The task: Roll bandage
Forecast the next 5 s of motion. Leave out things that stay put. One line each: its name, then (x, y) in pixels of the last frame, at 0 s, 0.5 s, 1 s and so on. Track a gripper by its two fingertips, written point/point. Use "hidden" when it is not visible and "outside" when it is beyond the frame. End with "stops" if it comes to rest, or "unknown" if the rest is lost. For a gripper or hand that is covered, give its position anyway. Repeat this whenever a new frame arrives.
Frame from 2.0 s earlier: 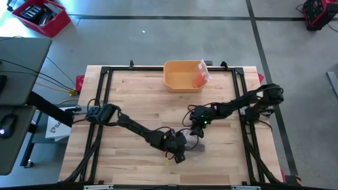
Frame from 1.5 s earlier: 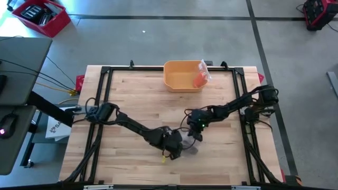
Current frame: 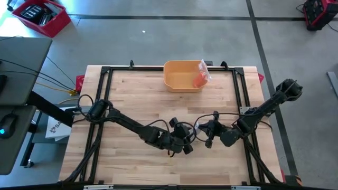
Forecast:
clear plastic bag with brown roll: (190, 135) (191, 136) (186, 143) (187, 145) (187, 144) (187, 144) (187, 144) (186, 145) (186, 144) (187, 140) (187, 140)
robot's left gripper: (192, 128)/(194, 133) (188, 133)/(188, 134) (185, 143)/(186, 143) (185, 143)/(185, 143) (186, 142)/(186, 142) (186, 142)/(186, 142) (185, 142)/(185, 142) (184, 144)/(184, 144) (184, 142)/(184, 142) (194, 133)/(195, 139) (196, 134)/(197, 138)
robot's right gripper: (196, 126)/(196, 126) (199, 130)/(200, 128) (200, 138)/(199, 133) (197, 143)/(197, 142) (197, 144)/(196, 143) (197, 143)/(196, 140) (195, 142)/(195, 141) (197, 144)/(196, 139) (196, 137)/(196, 137) stops

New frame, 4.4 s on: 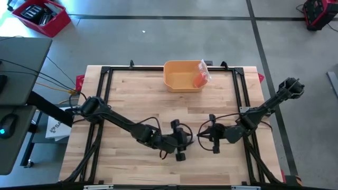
clear plastic bag with brown roll: (187, 140) (187, 140) (188, 141) (187, 142) (187, 142) (187, 143) (187, 144) (187, 145) (188, 146) (189, 147) (191, 147)
robot's left gripper: (192, 135)/(193, 141) (196, 134)/(197, 139) (195, 136)/(195, 137) (192, 138)/(192, 139) (193, 139)/(193, 140) (189, 140)/(190, 141) (190, 140)/(190, 141) (191, 141)/(191, 142) (189, 142)/(189, 143) (184, 143)/(184, 144) (187, 144)/(187, 144)
robot's right gripper: (197, 135)/(197, 135) (197, 136)/(197, 136) (197, 136)/(197, 136) (198, 140)/(198, 139) (193, 141)/(193, 138) (193, 139)/(193, 139) (194, 142)/(193, 140) (190, 143)/(190, 142) (191, 145)/(191, 145) (197, 141)/(197, 141) (192, 146)/(191, 141)

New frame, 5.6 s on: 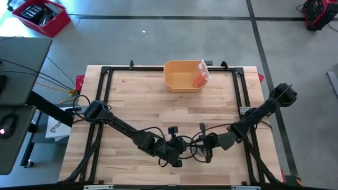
clear plastic bag with brown roll: (192, 147) (193, 148) (193, 148) (193, 148) (196, 148) (195, 150) (186, 150) (182, 148) (184, 148) (188, 149) (191, 150)
robot's left gripper: (188, 144)/(188, 145) (186, 144)/(186, 145) (186, 144)/(186, 145) (186, 145)/(187, 146) (188, 140)/(190, 144) (191, 148)/(191, 148) (176, 147)/(176, 147) (176, 146)/(176, 146) (178, 144)/(178, 144) (192, 142)/(194, 151) (194, 142)/(196, 152)
robot's right gripper: (187, 145)/(187, 145) (190, 142)/(190, 142) (192, 146)/(192, 143) (188, 145)/(188, 144) (195, 143)/(195, 143) (198, 146)/(198, 146) (196, 149)/(195, 143) (189, 145)/(188, 140) (187, 144)/(187, 144) (197, 147)/(197, 147) (201, 146)/(201, 146)

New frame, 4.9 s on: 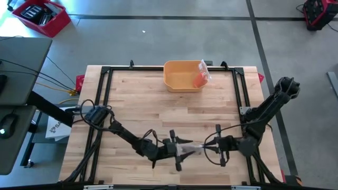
robot's left gripper: (193, 142)/(195, 152) (195, 144)/(197, 149) (193, 145)/(193, 145) (194, 147)/(194, 147) stops

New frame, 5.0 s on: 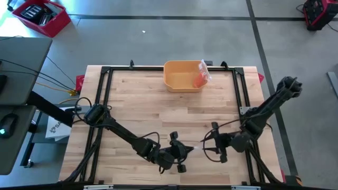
robot's left gripper: (194, 148)/(194, 148) (194, 148)/(194, 148) (194, 148)/(194, 148) (193, 147)/(193, 148) (193, 139)/(195, 146) (196, 142)/(196, 145) (194, 144)/(195, 145) (189, 148)/(189, 149) (181, 153)/(181, 154) (180, 150)/(181, 155) (185, 141)/(187, 147)
robot's right gripper: (202, 149)/(201, 142) (201, 150)/(200, 145) (199, 149)/(199, 146) (198, 145)/(198, 145) (197, 143)/(197, 143) (197, 143)/(197, 143) (197, 143)/(197, 143) (197, 142)/(197, 142) (199, 140)/(199, 140) stops

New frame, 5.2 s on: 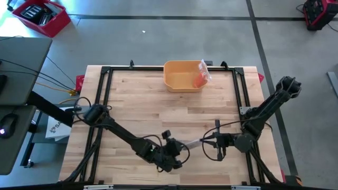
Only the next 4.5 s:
clear plastic bag with brown roll: (190, 146) (191, 91) (191, 69) (195, 73) (197, 75) stops
robot's left gripper: (185, 145)/(185, 145) (186, 95)/(186, 96) (180, 66)/(180, 66) (190, 71)/(191, 71) (197, 75)/(202, 76) (200, 69)/(205, 73) (170, 90)/(173, 95) (156, 104)/(157, 106) (139, 96)/(139, 97) (131, 101)/(131, 101)
robot's right gripper: (199, 140)/(199, 140) (216, 129)/(216, 124) (219, 132)/(219, 127) (218, 135)/(218, 130) (218, 136)/(218, 131) (221, 131)/(221, 127) (229, 125)/(229, 125) (222, 122)/(222, 122) (221, 115)/(221, 115) (217, 119)/(217, 119)

